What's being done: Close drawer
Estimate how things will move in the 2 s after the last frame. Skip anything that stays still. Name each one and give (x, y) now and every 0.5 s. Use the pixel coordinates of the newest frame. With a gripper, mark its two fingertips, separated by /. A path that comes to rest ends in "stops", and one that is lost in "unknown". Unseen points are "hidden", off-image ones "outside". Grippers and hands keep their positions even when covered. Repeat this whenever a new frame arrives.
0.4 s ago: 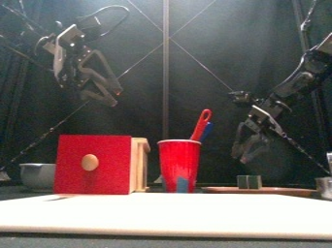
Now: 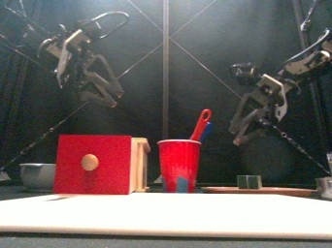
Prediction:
red wooden drawer with knob: (98, 165) (98, 165) (98, 165) (102, 164) (107, 164)
left gripper: (121, 96)/(114, 106) (115, 114)/(113, 117) (130, 145)/(128, 147) (130, 151)/(128, 154) (130, 158)/(128, 160)
right gripper: (232, 131)/(237, 143) (185, 112)/(185, 127) (126, 125)/(128, 129) (109, 137)/(111, 141) (92, 150)/(95, 153)

